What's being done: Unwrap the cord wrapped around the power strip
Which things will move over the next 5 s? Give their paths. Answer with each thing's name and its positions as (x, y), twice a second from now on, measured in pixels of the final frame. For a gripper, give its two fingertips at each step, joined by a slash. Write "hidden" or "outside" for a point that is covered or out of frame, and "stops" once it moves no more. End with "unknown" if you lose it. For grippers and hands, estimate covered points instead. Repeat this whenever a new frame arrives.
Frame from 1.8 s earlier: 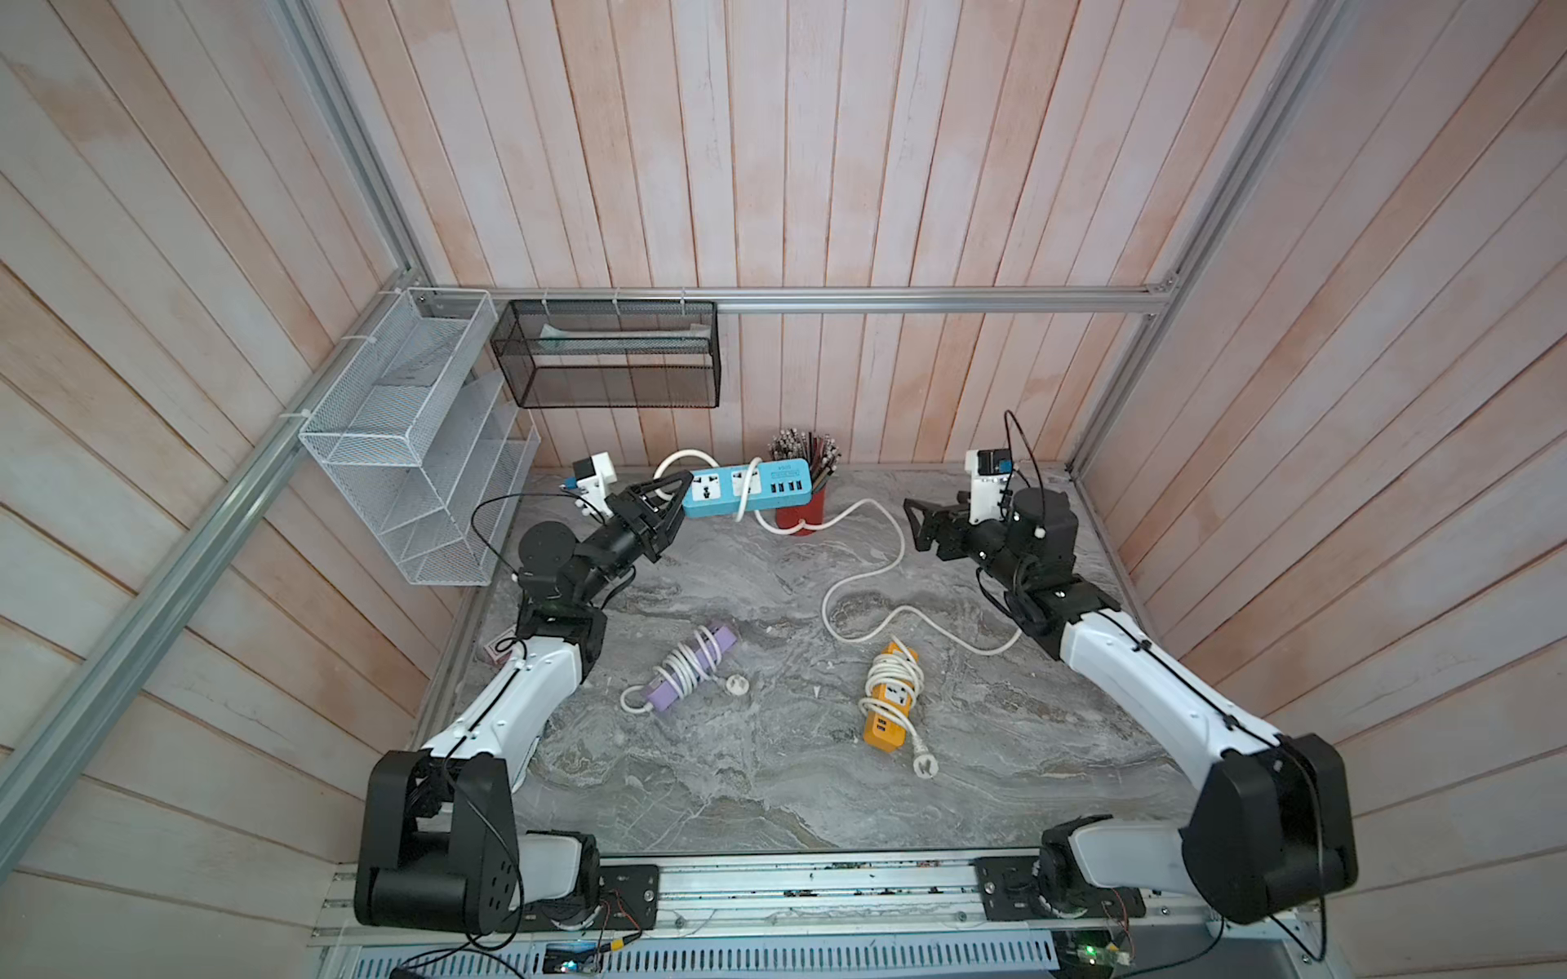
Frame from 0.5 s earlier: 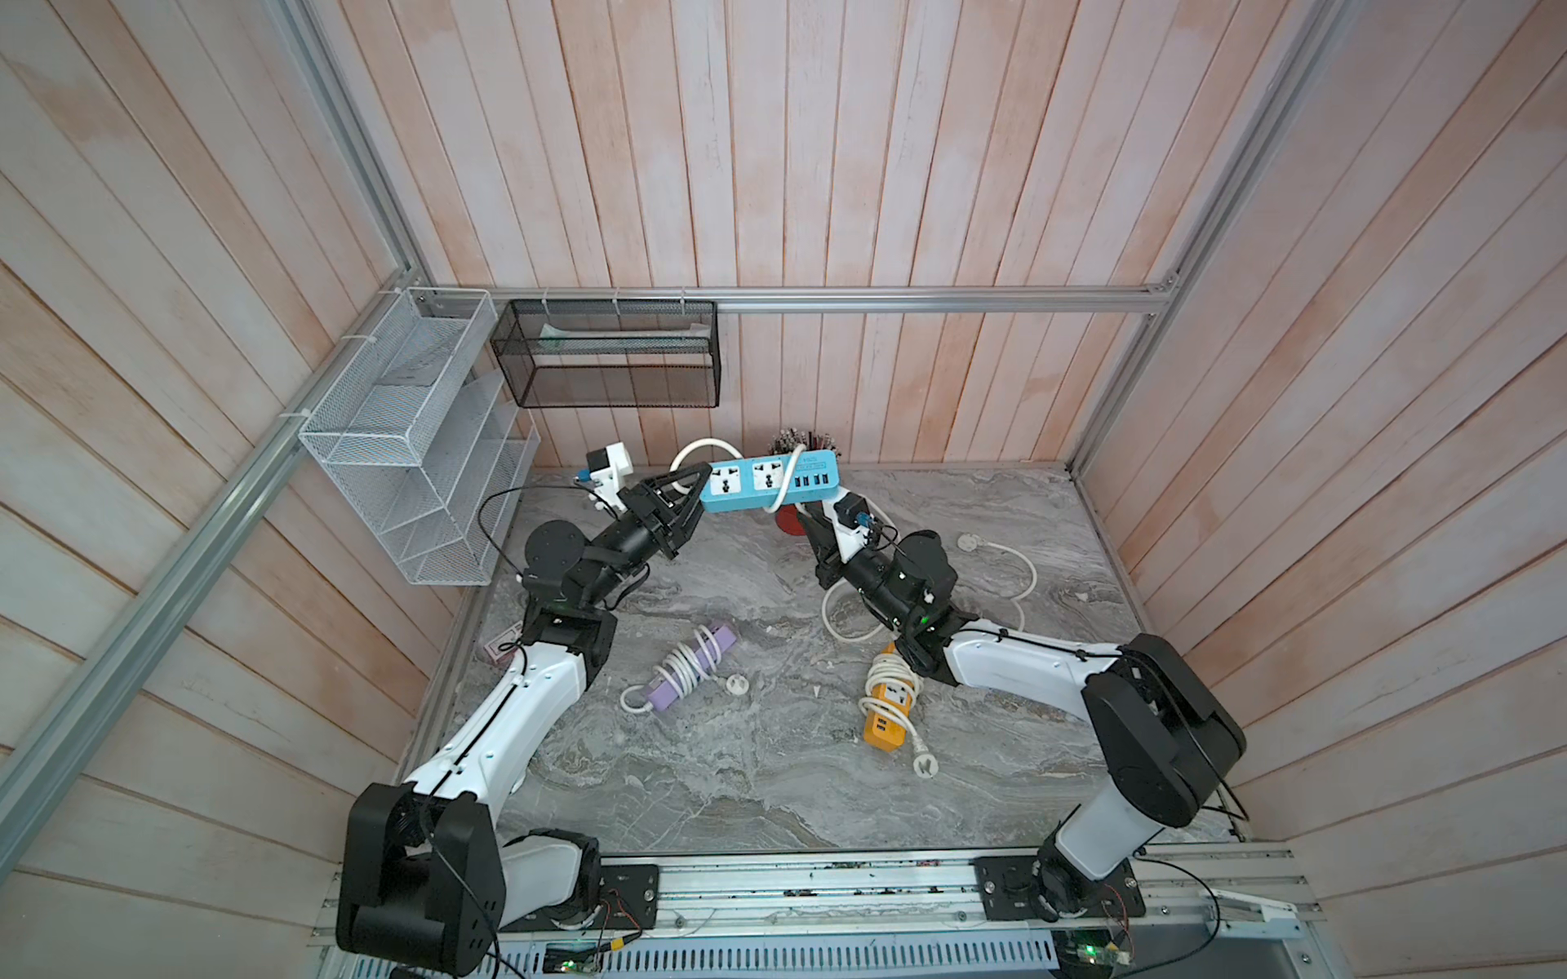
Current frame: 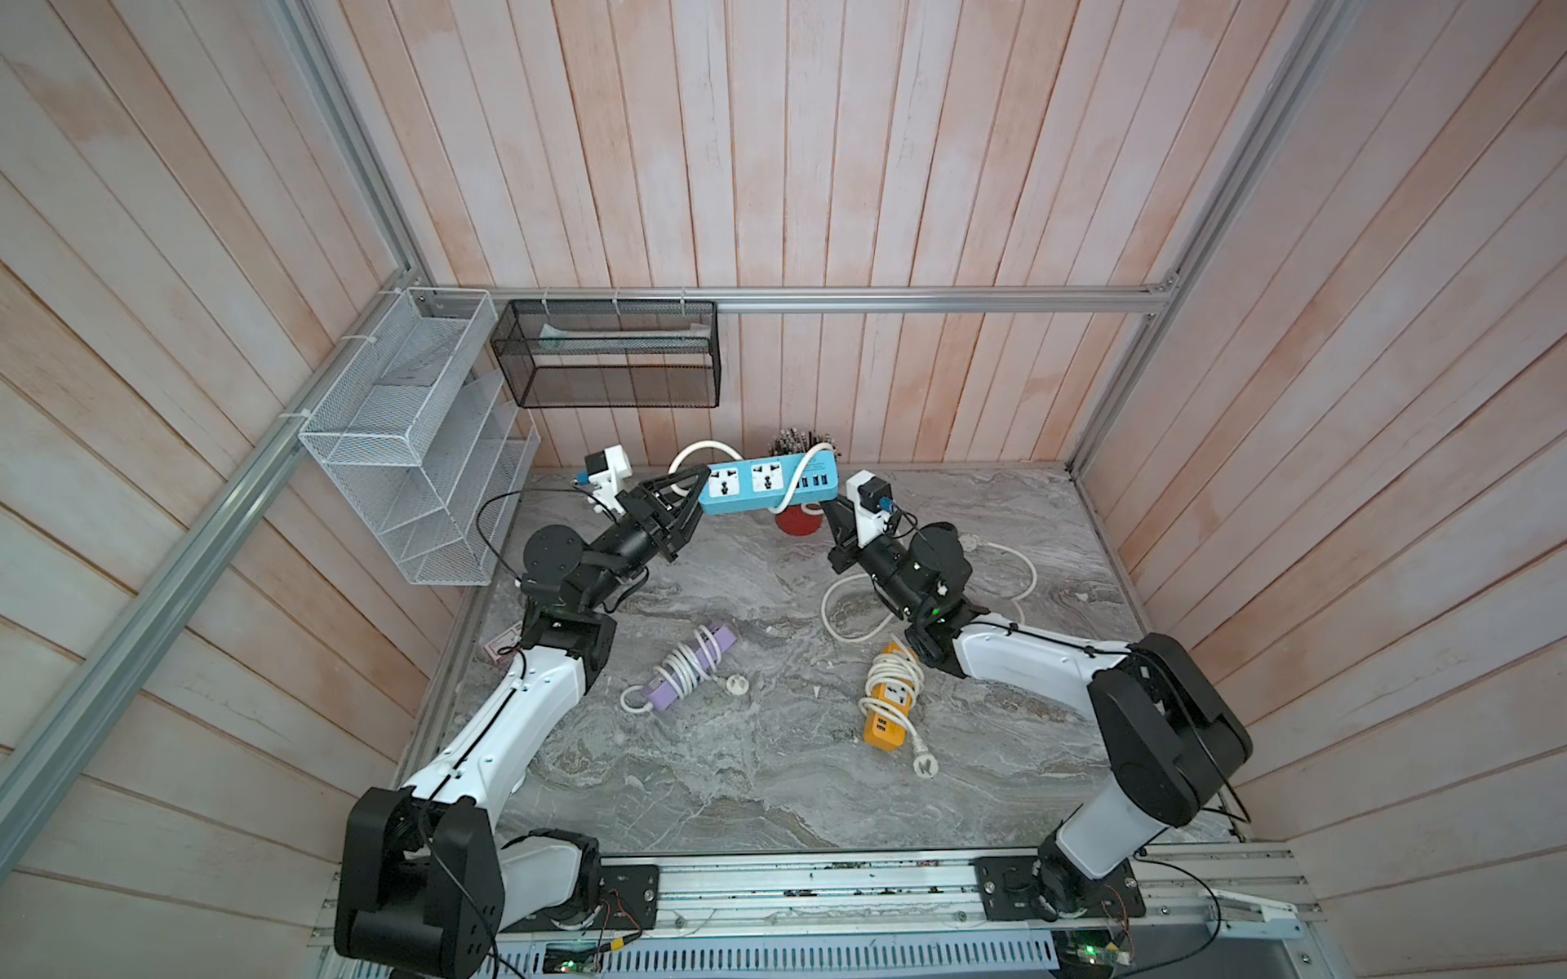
blue power strip with white cord: (766, 482) (766, 504) (776, 510) (786, 515) (798, 538) (801, 532) (801, 522) (806, 526) (815, 529) (872, 568) (916, 602)
robot's left gripper: (711, 480)/(707, 470) (714, 502)/(711, 492) (703, 460)/(698, 450) (726, 489)/(723, 480) (757, 534)/(758, 523) (760, 523)/(760, 512) (762, 516)/(762, 506) (765, 518)/(765, 508) (761, 514)/(761, 504) (751, 522)/(751, 490) (738, 514)/(739, 483)
robot's right gripper: (819, 494)/(822, 492) (845, 471)/(848, 469) (823, 575)/(825, 572) (890, 454)/(892, 454) (901, 437)/(946, 441) (904, 513)/(946, 525) (853, 527)/(871, 542) (842, 517)/(850, 525) (846, 514)/(850, 522) (905, 557)/(911, 565) (950, 595)/(957, 606)

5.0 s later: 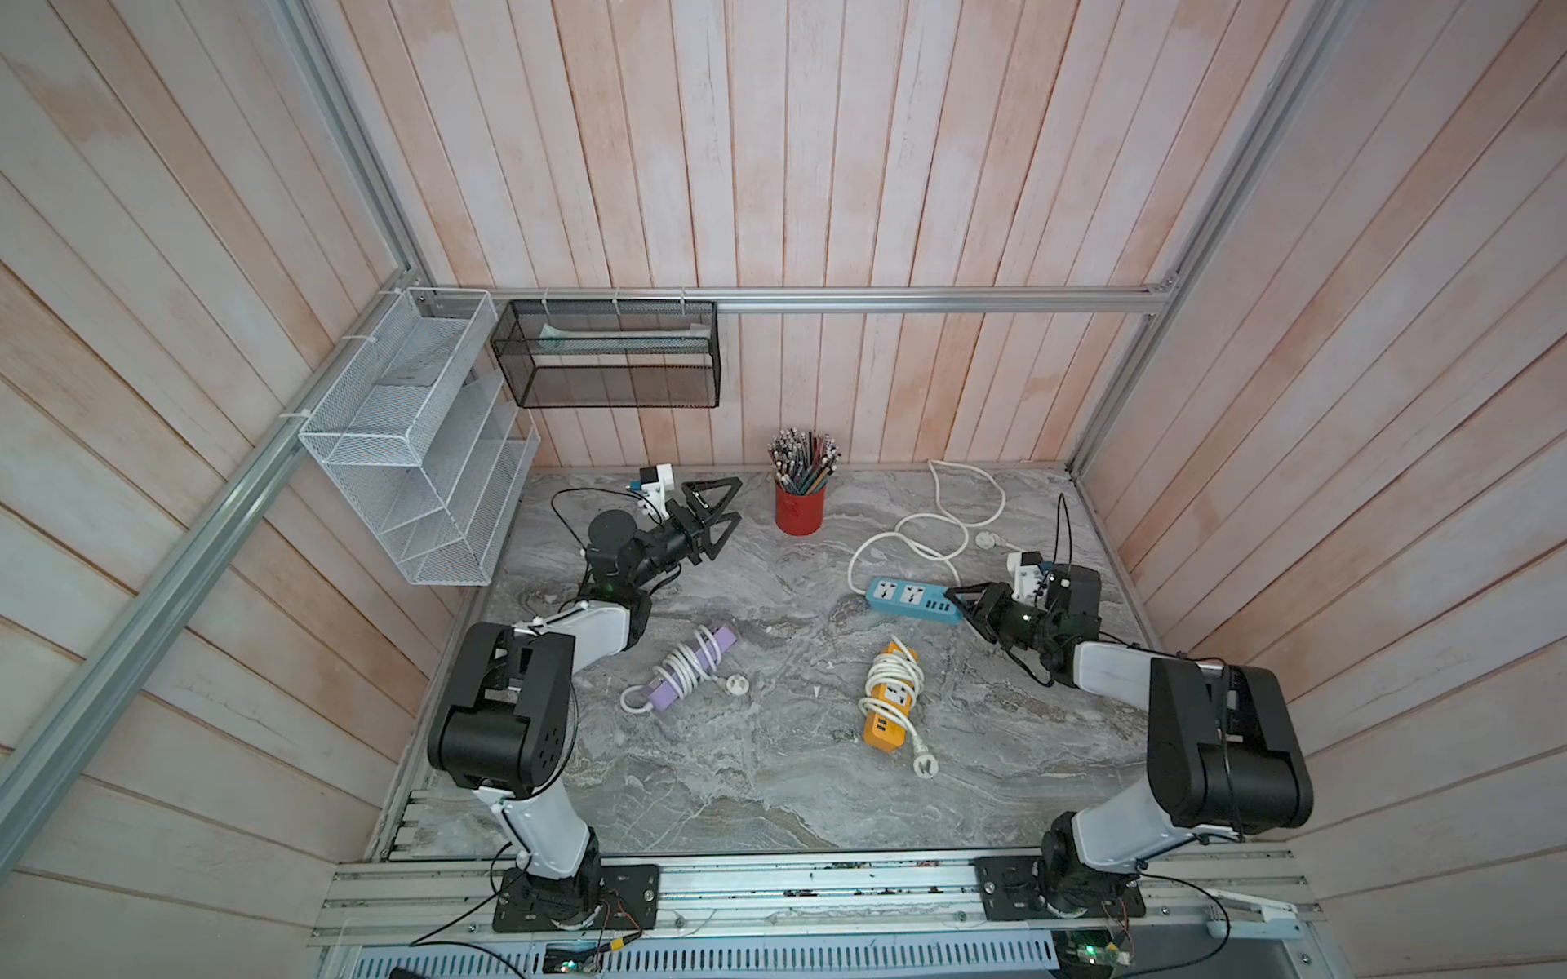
blue power strip with white cord: (916, 602) (943, 575) (926, 563) (910, 551) stops
robot's left gripper: (738, 514)/(739, 483) (733, 510)/(733, 479) (731, 508)/(733, 478) (728, 506)/(733, 478) (715, 516)/(743, 501) (703, 530)/(738, 517) (699, 533)/(733, 520) (690, 537)/(724, 523) (686, 534)/(720, 522) (688, 534)/(720, 521) (779, 545)/(821, 549)
robot's right gripper: (950, 595)/(957, 605) (975, 576)/(982, 587) (927, 545)/(942, 561) (923, 566)/(958, 592) (900, 611)/(945, 624) (886, 683)/(935, 697) (872, 692)/(920, 707) (861, 666)/(907, 668) (884, 613)/(941, 611) (836, 649)/(884, 641) (929, 613)/(974, 629)

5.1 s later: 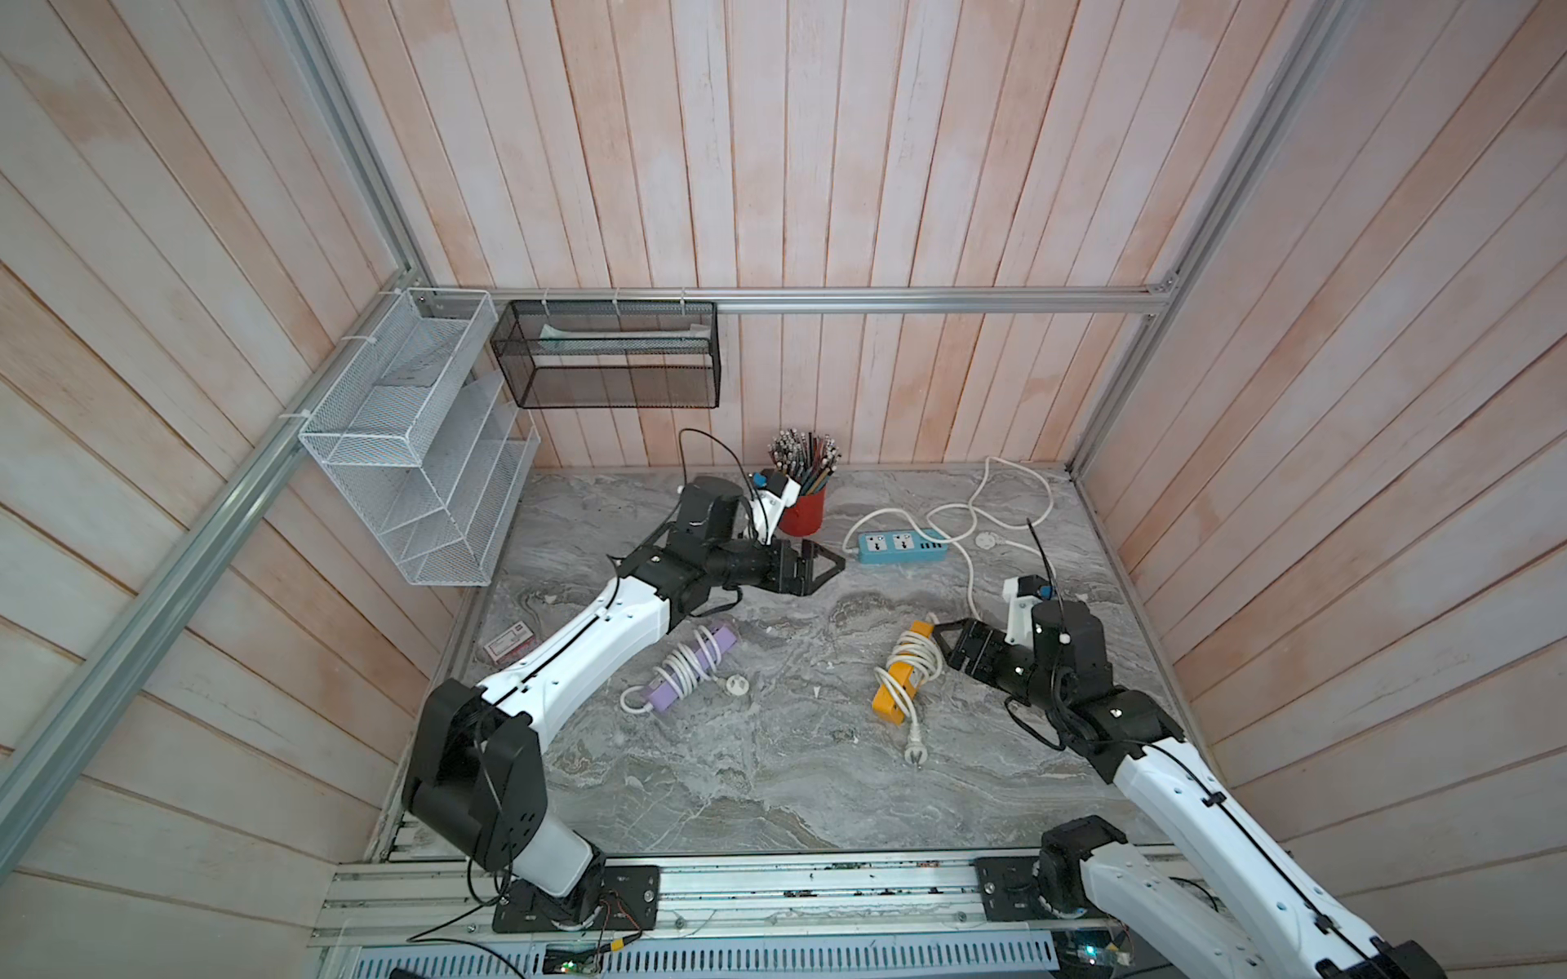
orange power strip with white cord: (906, 671) (906, 671) (906, 671) (881, 668) (880, 660) (879, 651) (901, 638) stops
robot's left gripper: (799, 556)/(842, 565) (819, 589)/(864, 604) (808, 587)/(856, 602) (793, 580)/(841, 594) (780, 584)/(826, 594) stops
robot's right gripper: (936, 629)/(974, 647) (950, 657)/(969, 677) (957, 659)/(959, 661) (898, 629)/(899, 629) (838, 630)/(841, 632) (864, 562)/(893, 572) (899, 647)/(935, 659) (914, 674)/(943, 698) (925, 661)/(959, 683) (913, 655)/(951, 673) (905, 641)/(948, 653)

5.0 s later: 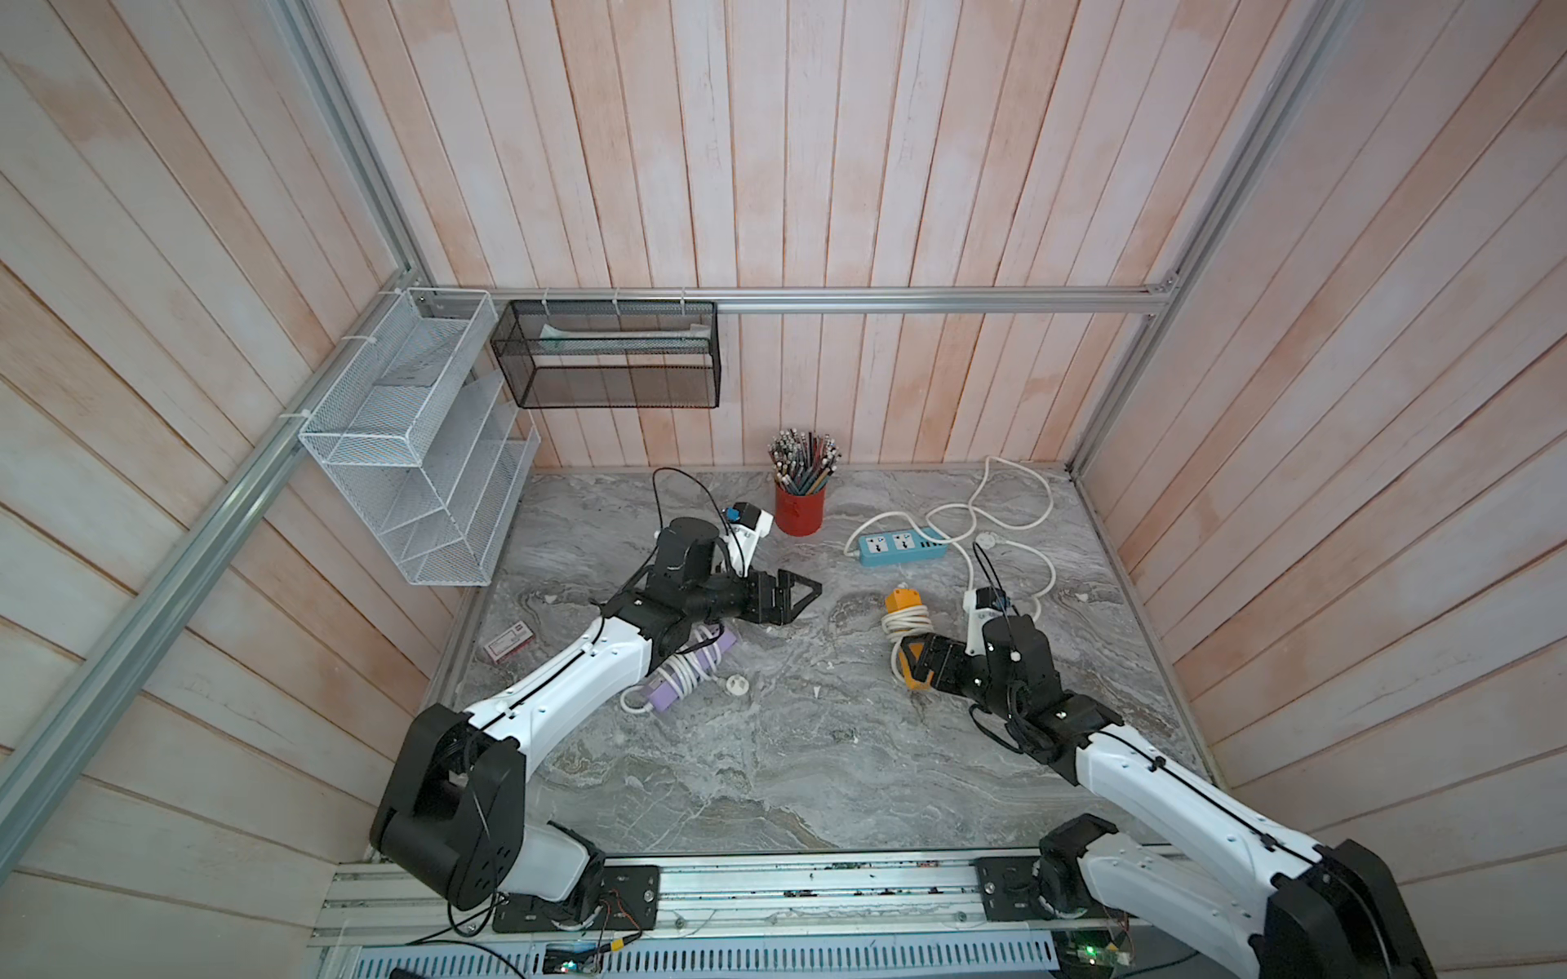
orange power strip with white cord: (911, 636) (913, 636) (913, 636) (911, 635) (905, 631) (899, 627) (874, 622) (862, 611) (868, 591) (855, 607) (845, 609)
robot's left gripper: (778, 583)/(821, 591) (777, 580)/(819, 588) (761, 584)/(803, 591) (758, 581)/(799, 587) (756, 582)/(798, 588) (755, 579)/(795, 584) (752, 541)/(782, 561) (769, 540)/(797, 580) (768, 574)/(800, 606) (768, 550)/(796, 585) (798, 532)/(823, 555)
robot's right gripper: (905, 641)/(948, 653) (904, 612)/(961, 619) (881, 608)/(938, 602) (886, 643)/(941, 633) (891, 639)/(930, 633) (872, 626)/(904, 628) (844, 613)/(853, 617) (833, 623)/(834, 626) (841, 596)/(850, 593) (824, 622)/(827, 615) (811, 623)/(822, 608)

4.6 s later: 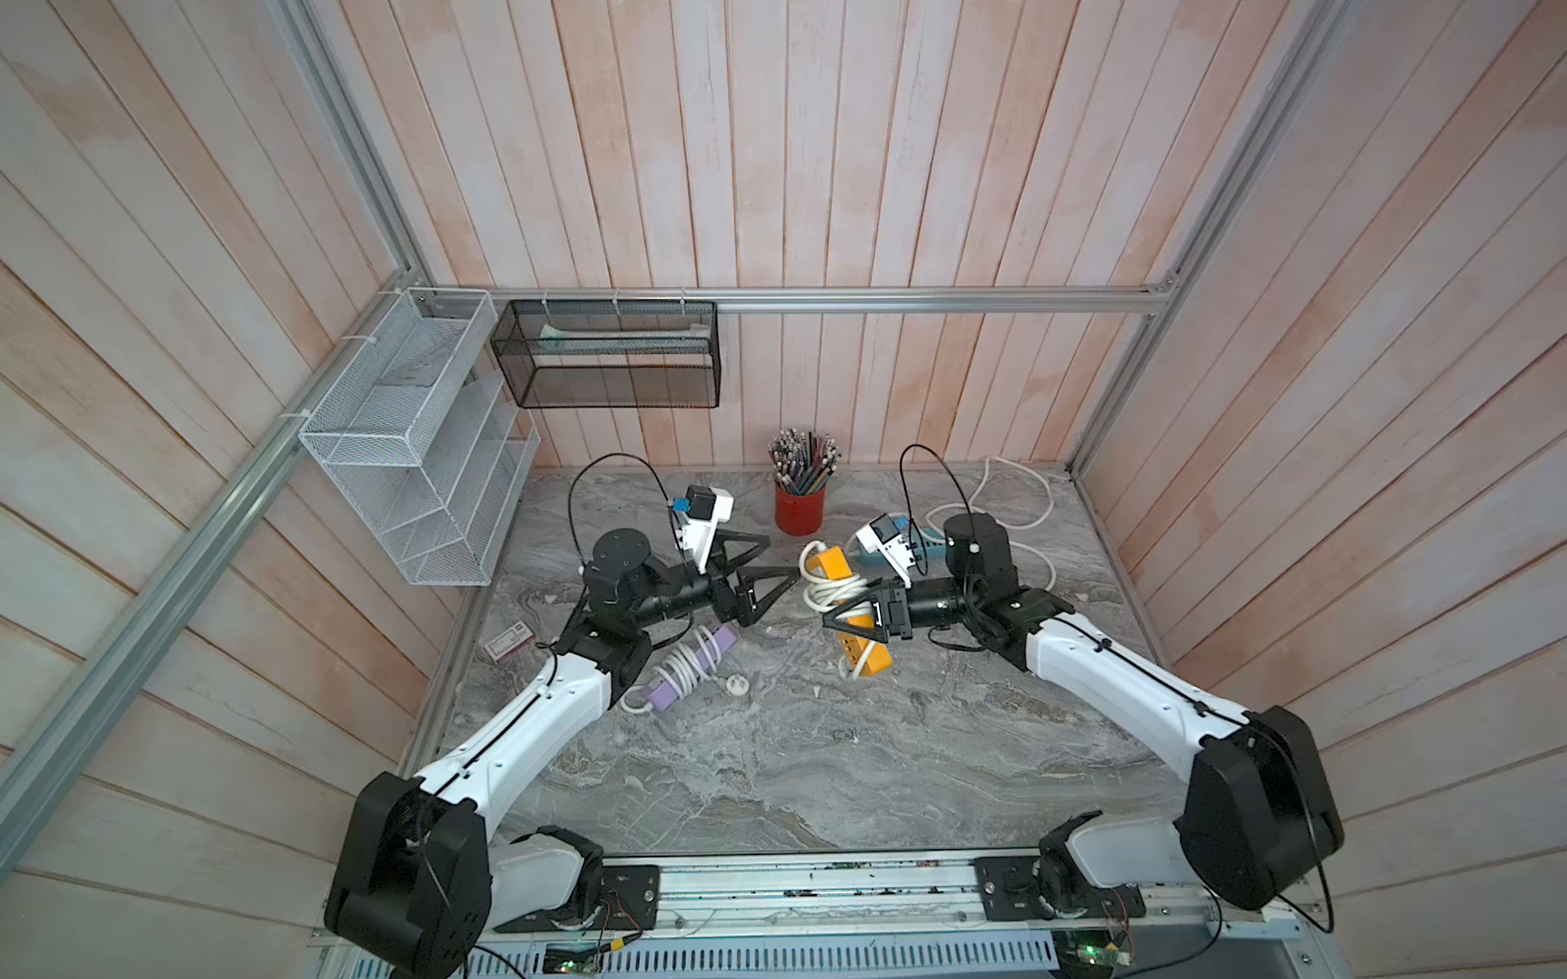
orange power strip with white cord: (852, 612) (843, 608) (834, 604) (829, 604) (827, 608) (825, 612) (828, 612) (850, 602) (821, 655) (830, 646) (855, 644)
robot's left gripper: (771, 543)/(799, 574) (798, 536)/(825, 558) (806, 550)/(828, 570) (813, 553)/(827, 566) (814, 552)/(827, 562) (817, 551)/(825, 557) (814, 552)/(823, 558) (783, 543)/(804, 553) (754, 537)/(783, 552) stops
robot's right gripper: (825, 619)/(830, 611) (810, 621)/(822, 606) (807, 618)/(821, 602) (802, 617)/(815, 599) (802, 618)/(815, 600) (799, 622)/(812, 602) (800, 621)/(813, 602) (825, 605)/(833, 600) (790, 661)/(805, 664) (802, 631)/(833, 634) (837, 611)/(884, 606)

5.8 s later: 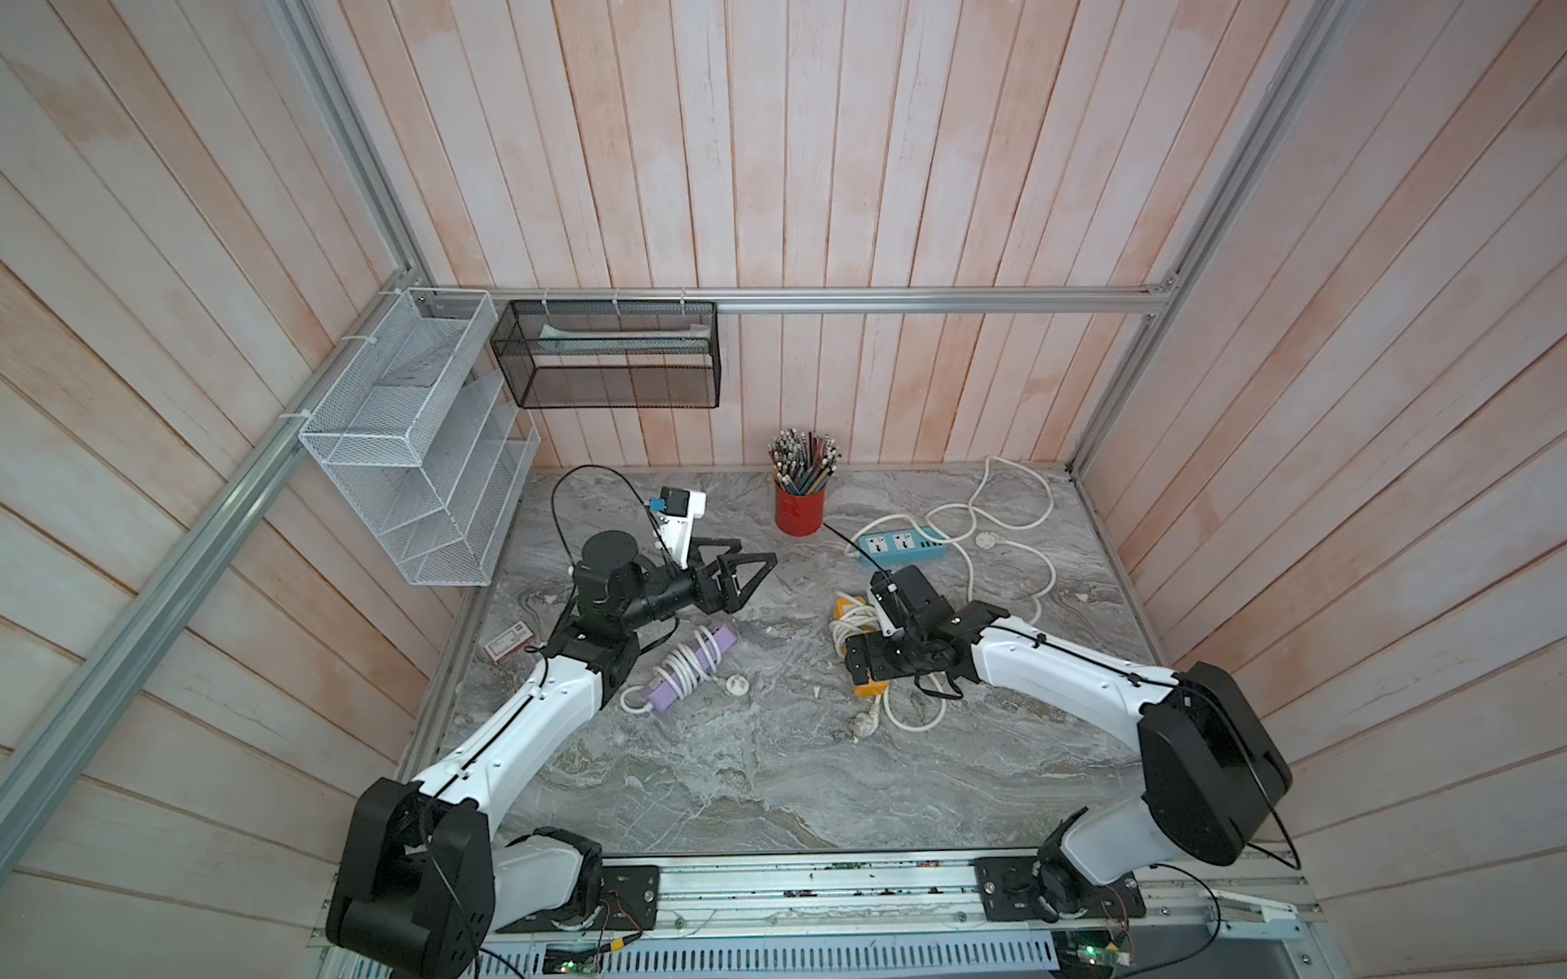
orange power strip with white cord: (859, 644) (857, 644) (864, 646) (845, 630) (823, 626) (807, 628) (803, 629) (803, 629) (803, 622) (793, 589) (782, 557)
robot's left gripper: (742, 544)/(774, 559) (739, 548)/(772, 562) (718, 540)/(752, 549) (718, 553)/(740, 544) (761, 585)/(778, 573) (772, 583)/(787, 574) (779, 592)/(792, 585) (784, 597)/(793, 593) (789, 594)/(794, 592) (783, 577)/(788, 574) (741, 544)/(747, 538)
robot's right gripper: (849, 663)/(903, 654) (843, 676)/(891, 665) (861, 673)/(892, 664) (856, 650)/(886, 629) (828, 659)/(852, 631) (820, 664)/(843, 634) (819, 660)/(841, 629) (822, 657)/(844, 626) (825, 652)/(847, 621) (820, 630)/(866, 582) (894, 568)/(955, 542)

